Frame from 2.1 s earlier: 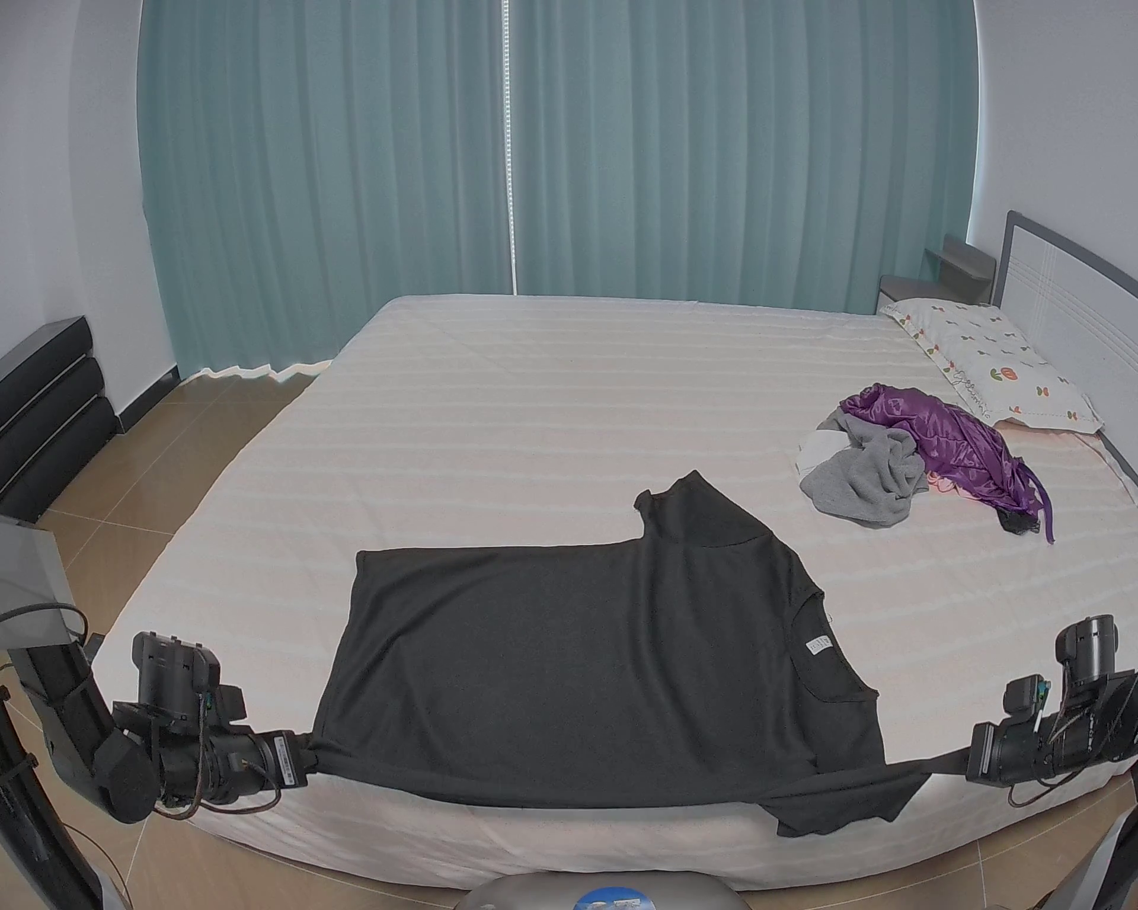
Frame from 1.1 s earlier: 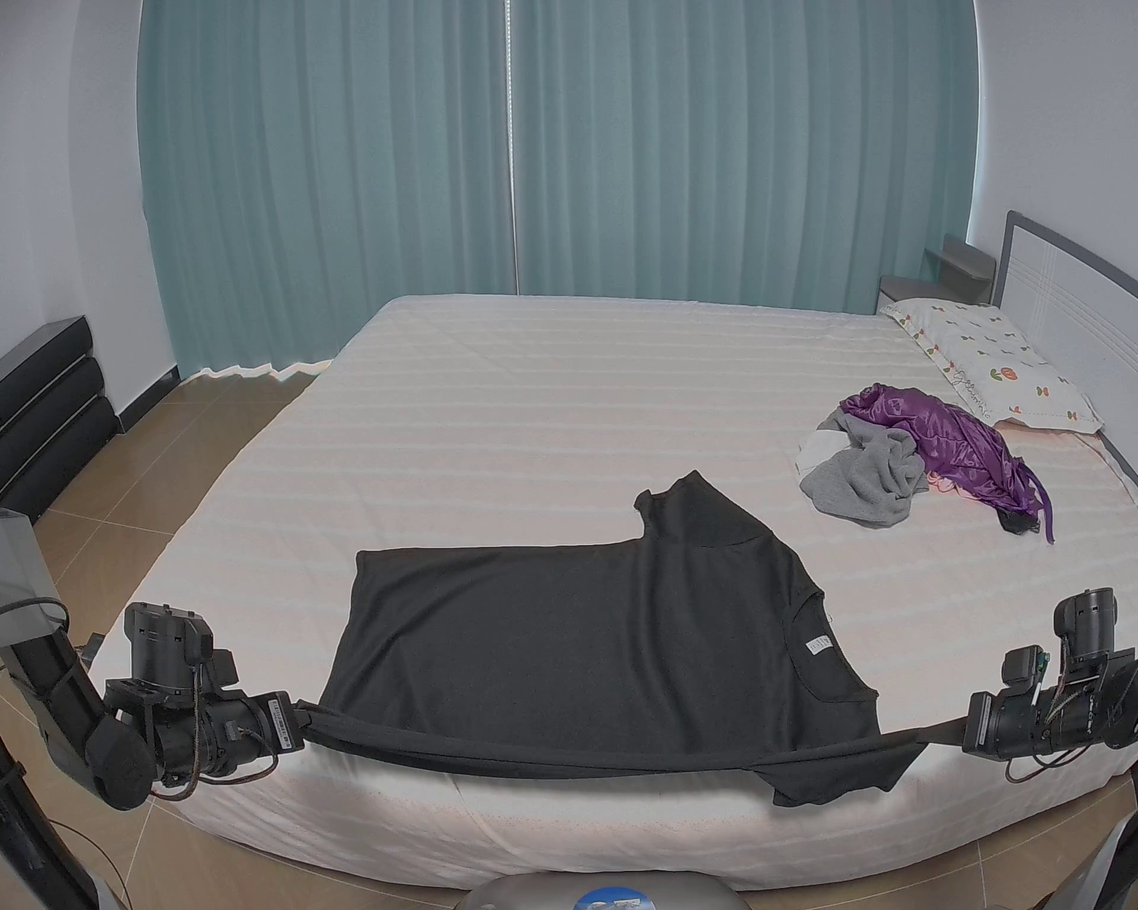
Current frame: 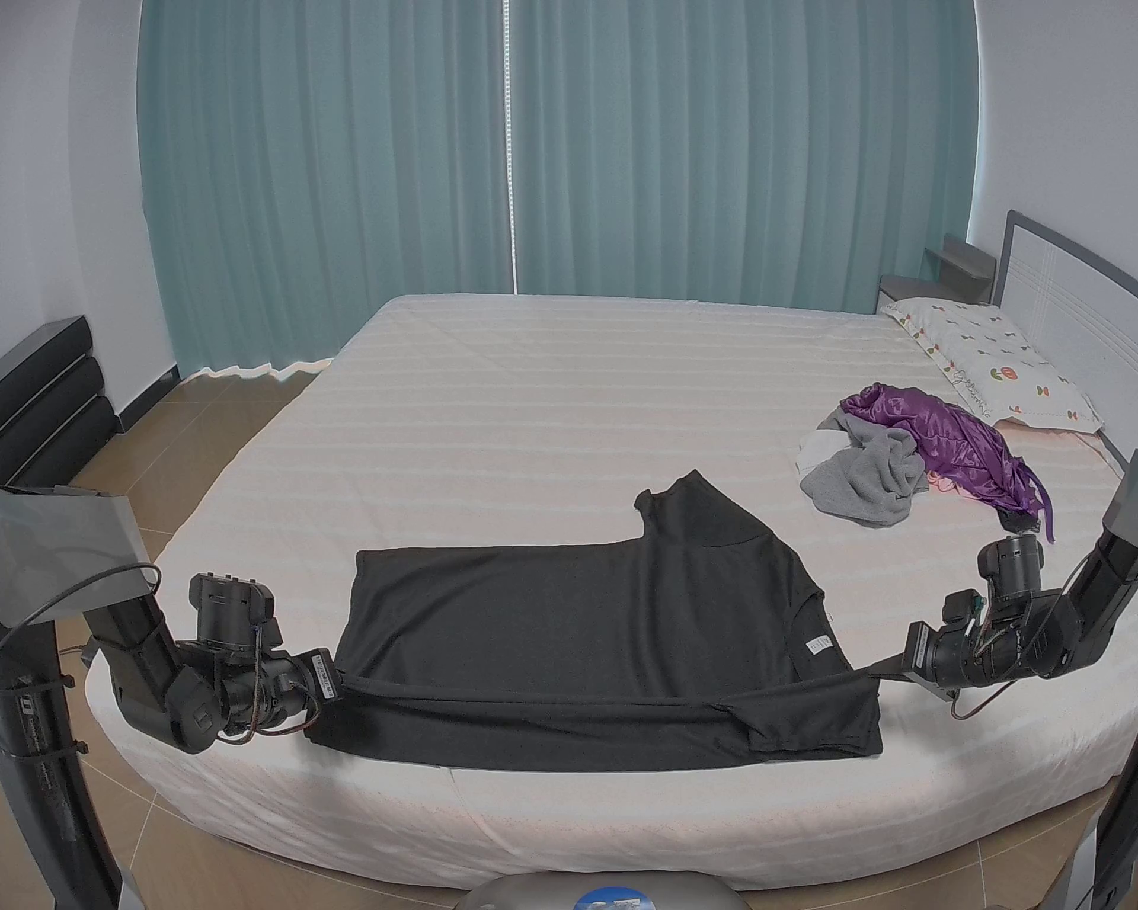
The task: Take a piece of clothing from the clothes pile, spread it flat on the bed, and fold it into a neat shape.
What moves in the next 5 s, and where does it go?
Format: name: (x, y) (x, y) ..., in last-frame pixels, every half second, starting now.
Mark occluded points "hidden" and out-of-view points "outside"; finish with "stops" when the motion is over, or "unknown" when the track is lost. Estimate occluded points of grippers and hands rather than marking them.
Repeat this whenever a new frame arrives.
black T-shirt: (605, 652) (605, 650) (605, 650) (605, 656) (606, 669) (606, 679) stops
robot's left gripper: (322, 677) (335, 669) (339, 676) (324, 651) (331, 653) (368, 713) (369, 706) (364, 669) (354, 628) (369, 690) (384, 695)
robot's right gripper: (889, 671) (876, 661) (868, 668) (882, 655) (882, 677) (880, 685) (878, 687) stops

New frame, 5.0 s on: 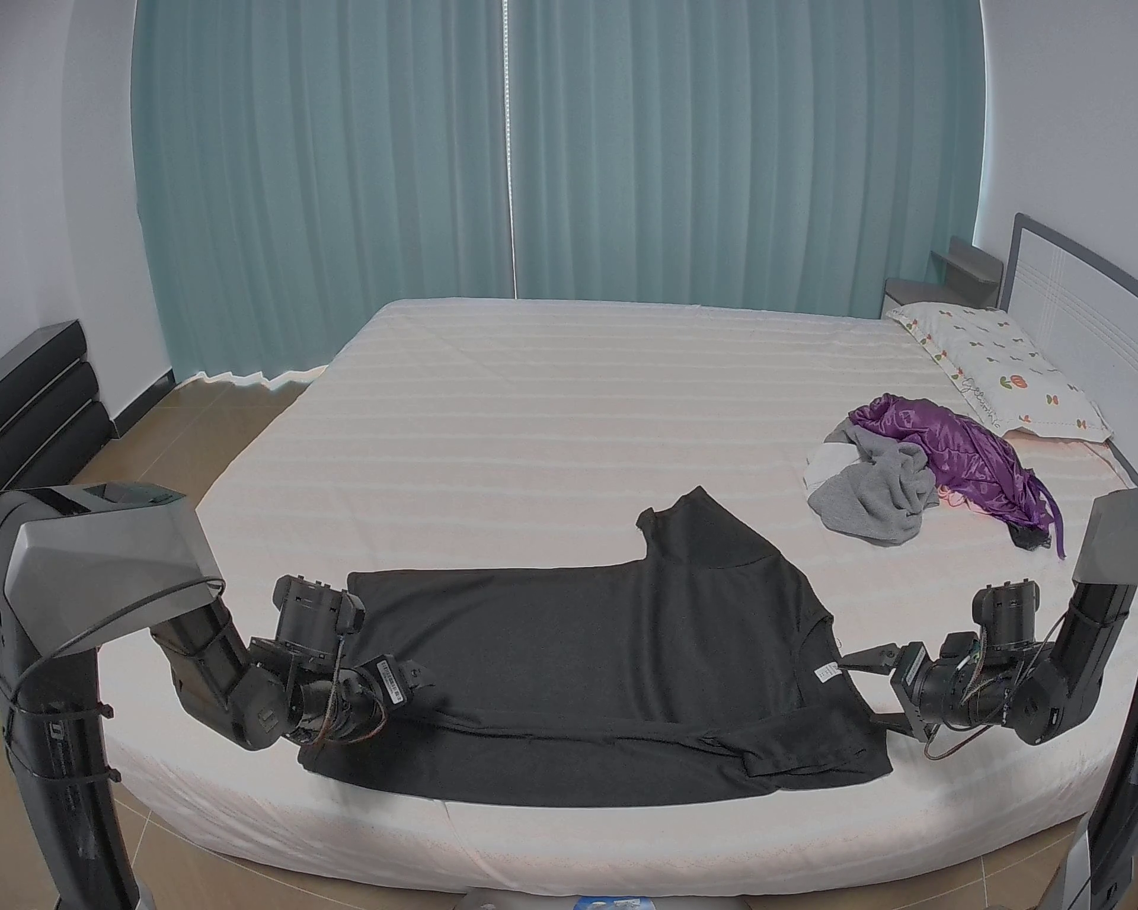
robot's left gripper: (384, 695) (365, 645) (343, 645) (349, 661) (346, 679) (330, 671) (328, 672) (328, 673) (326, 673) (316, 677) (303, 688)
robot's right gripper: (874, 693) (874, 694) (874, 695) (874, 696) (874, 696) (874, 681) (843, 679) (830, 696) (839, 694) (863, 693) (903, 692)

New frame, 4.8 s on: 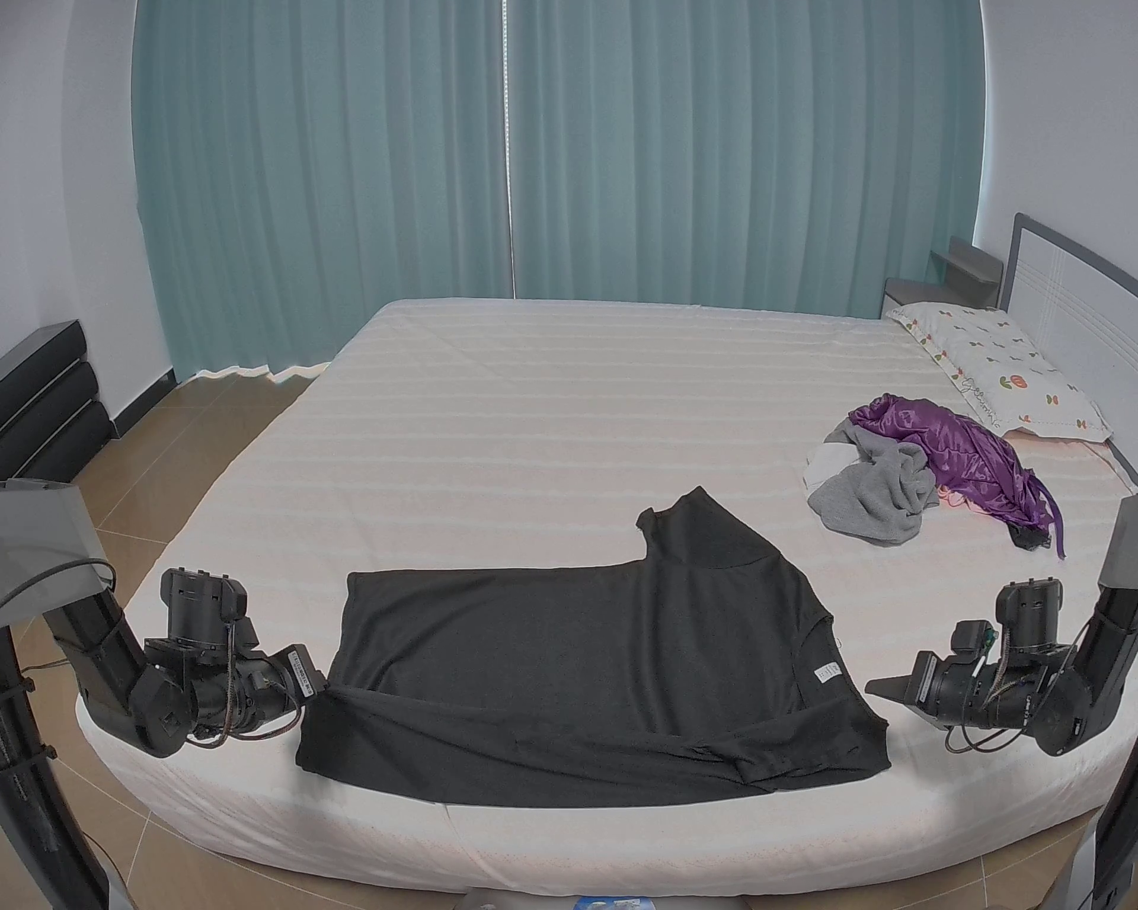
robot's left gripper: (308, 681) (301, 691) (311, 693) (316, 697) (315, 699) (311, 696) (304, 689) (290, 713) (293, 703) (312, 685) (319, 686)
robot's right gripper: (885, 690) (904, 692) (841, 689) (818, 695) (837, 692) (880, 696) (921, 690) (945, 730) (943, 718) (911, 680) (887, 673)

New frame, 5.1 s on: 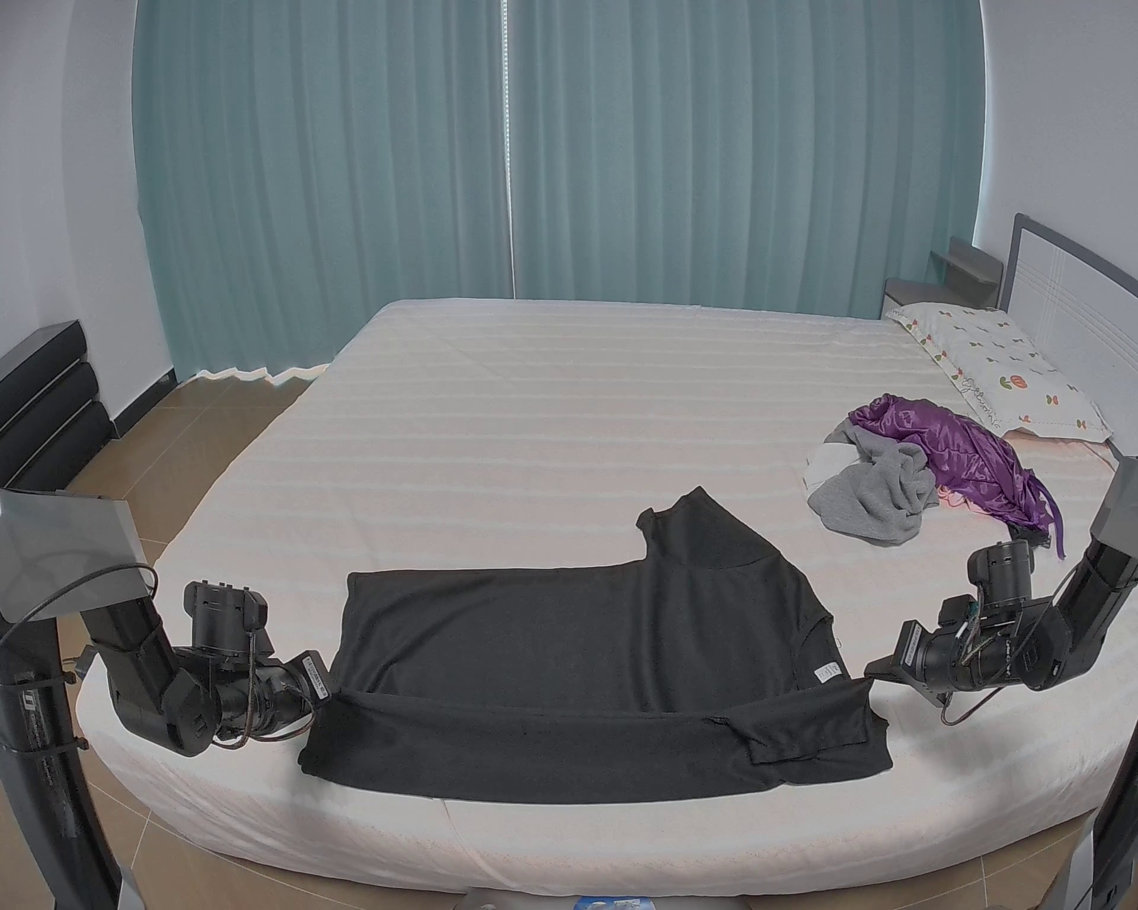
black T-shirt: (606, 677) (606, 677) (606, 677) (606, 677) (606, 661) stops
robot's right gripper: (882, 672) (860, 670) (859, 679) (828, 726) (814, 713) (808, 696) (805, 696) (819, 699) (824, 731) (849, 697) (840, 700)

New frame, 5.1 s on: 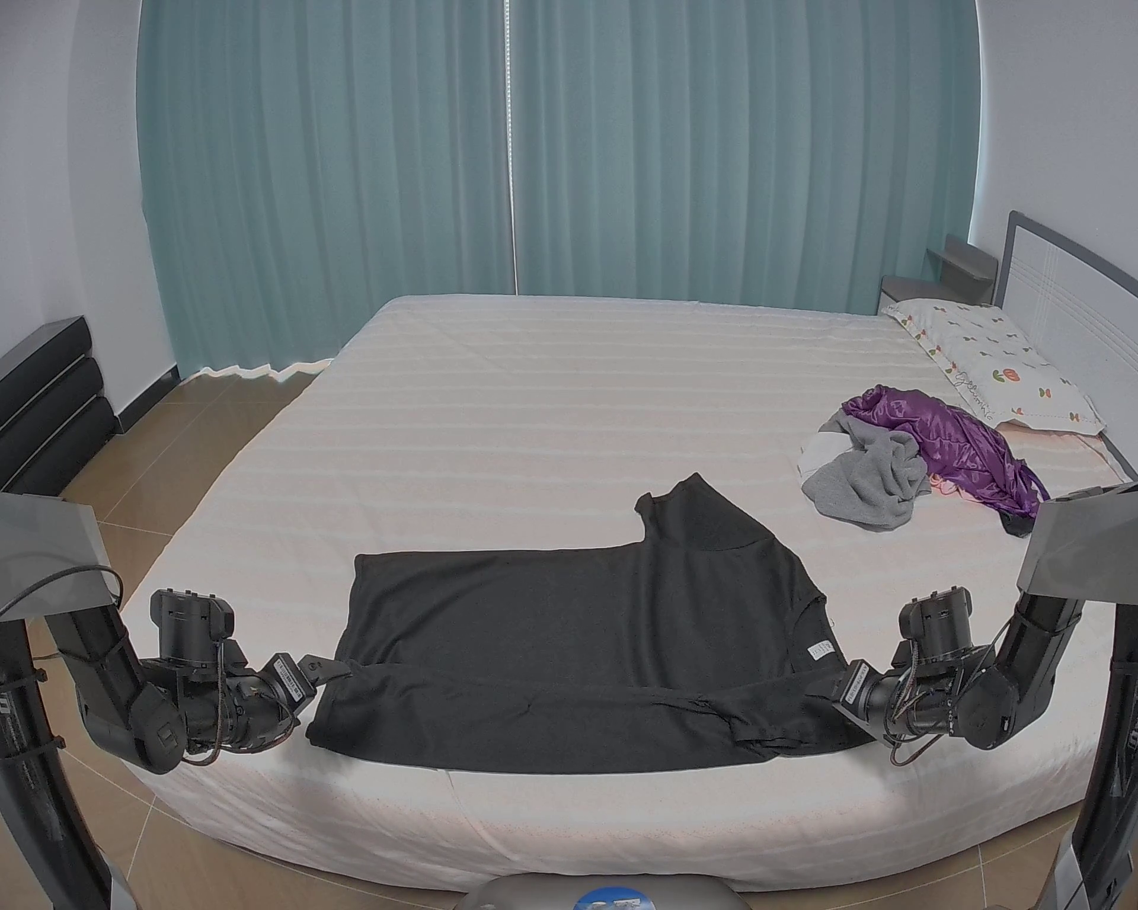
black T-shirt: (605, 654) (605, 654) (606, 654) (606, 665) (606, 677) stops
robot's left gripper: (308, 696) (307, 696) (307, 695) (306, 689) (306, 644) (336, 553) (359, 546) (359, 560) (362, 570) (350, 559) (341, 550)
robot's right gripper: (840, 706) (849, 720) (859, 715) (860, 670) (867, 670) (865, 678) (863, 684) stops

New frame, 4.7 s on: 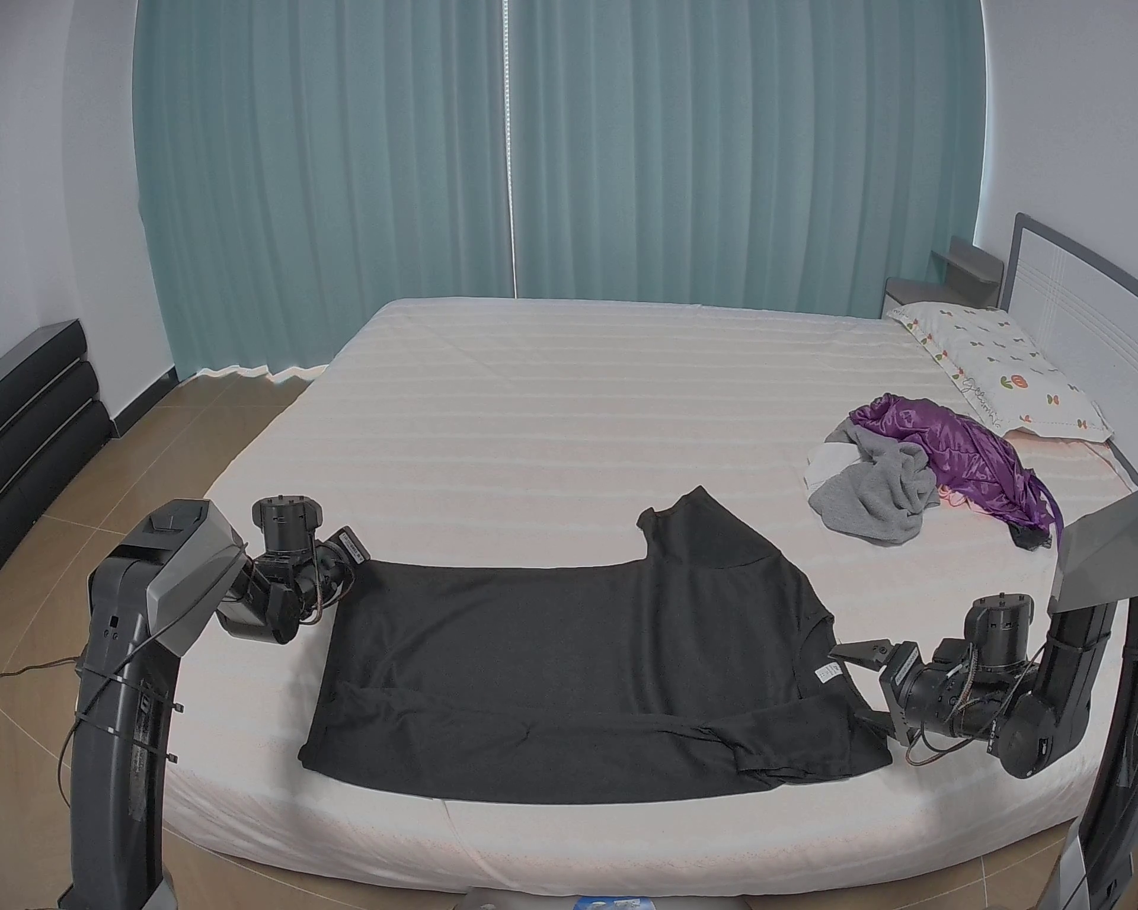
robot's left gripper: (346, 552) (342, 551) (343, 554) (343, 556) (344, 559) (344, 559) (343, 556) (336, 543) (330, 537) stops
robot's right gripper: (862, 688) (861, 681) (833, 615) (798, 550) (783, 547) (784, 548) (793, 544) (805, 534) (816, 533) (825, 531) (825, 530)

